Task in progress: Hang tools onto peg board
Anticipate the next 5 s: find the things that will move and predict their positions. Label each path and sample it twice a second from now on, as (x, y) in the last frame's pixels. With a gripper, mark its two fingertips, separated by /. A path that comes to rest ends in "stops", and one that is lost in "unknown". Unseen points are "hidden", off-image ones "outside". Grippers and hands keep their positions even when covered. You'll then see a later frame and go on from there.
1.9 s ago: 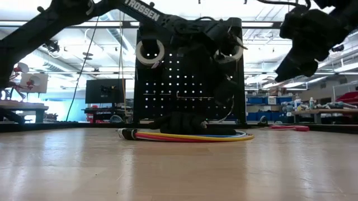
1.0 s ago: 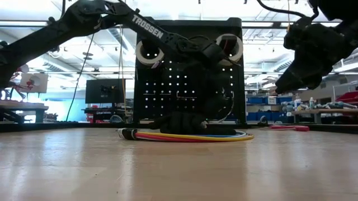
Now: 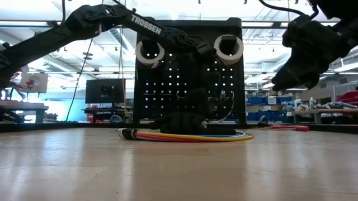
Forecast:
robot's right gripper: (272, 82)/(273, 90) (268, 77)/(270, 86) stops

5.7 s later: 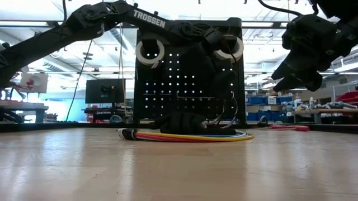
robot's left gripper: (221, 99)/(229, 100) (223, 91)/(231, 92) (222, 84)/(230, 86) (223, 85)/(232, 87) (223, 87)/(232, 88) (224, 87)/(234, 87) (227, 94)/(237, 94) (235, 76)/(245, 76) (185, 43)/(192, 41) (159, 63)/(165, 62) (160, 65)/(165, 64)
robot's right gripper: (273, 78)/(274, 90) (273, 79)/(275, 91) (273, 79)/(275, 91) (273, 79)/(275, 91) (274, 79)/(275, 91) (277, 78)/(277, 91) (278, 78)/(278, 91) (269, 80)/(273, 89) (232, 90)/(239, 90) (217, 94)/(225, 93) (222, 95)/(229, 95)

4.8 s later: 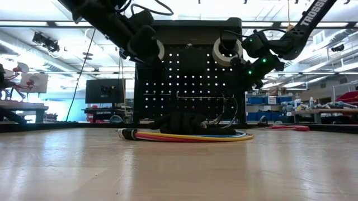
robot's left gripper: (158, 67)/(163, 67) (164, 65)/(169, 64) (165, 63)/(170, 62) (165, 63)/(171, 62) (165, 63)/(170, 62) (165, 63)/(171, 62) (166, 63)/(171, 62) (166, 62)/(171, 61) stops
robot's right gripper: (223, 94)/(231, 94) (222, 103)/(229, 102) (223, 97)/(230, 97) (223, 98)/(231, 99) (216, 94)/(224, 95) (218, 90)/(227, 90) (221, 112)/(228, 114) (215, 116)/(222, 120) (210, 124)/(218, 126) (208, 122)/(208, 122) (226, 95)/(226, 95)

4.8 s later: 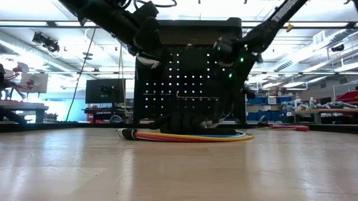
robot's right gripper: (219, 111)/(219, 111) (225, 92)/(225, 92) (224, 95)/(225, 95) (223, 97)/(223, 97) (226, 98)/(226, 98) (222, 103)/(222, 103) (221, 104)/(223, 105) (223, 102)/(232, 105) (226, 93)/(235, 96) (221, 104)/(222, 104) (220, 102)/(220, 103)

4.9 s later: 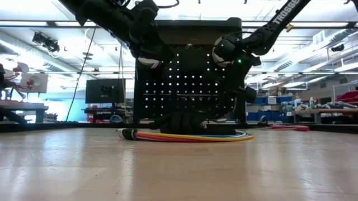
robot's right gripper: (219, 102)/(220, 102) (222, 104)/(225, 105) (220, 101)/(225, 103) (222, 100)/(223, 101) (225, 97)/(225, 97) (229, 99)/(229, 99) (226, 97)/(226, 97) (224, 98)/(225, 98) (223, 99)/(229, 100) (220, 93)/(227, 95) (220, 87)/(221, 87)

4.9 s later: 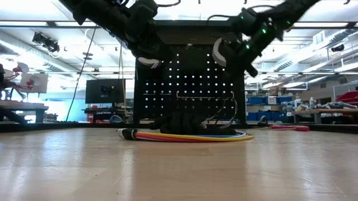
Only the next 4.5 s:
robot's left gripper: (171, 60)/(173, 56) (178, 63)/(183, 59) (178, 71)/(184, 68) (178, 71)/(184, 68) (178, 71)/(184, 68) (178, 71)/(184, 68) (184, 63)/(189, 57) (184, 69)/(187, 62) stops
robot's right gripper: (220, 82)/(221, 82) (222, 107)/(223, 107) (221, 107)/(221, 107) (217, 91)/(218, 91) (218, 92)/(218, 92) (230, 82)/(230, 82) (272, 113)/(280, 114) (270, 129)/(278, 131) (276, 129)/(280, 130) (280, 129)/(285, 130)

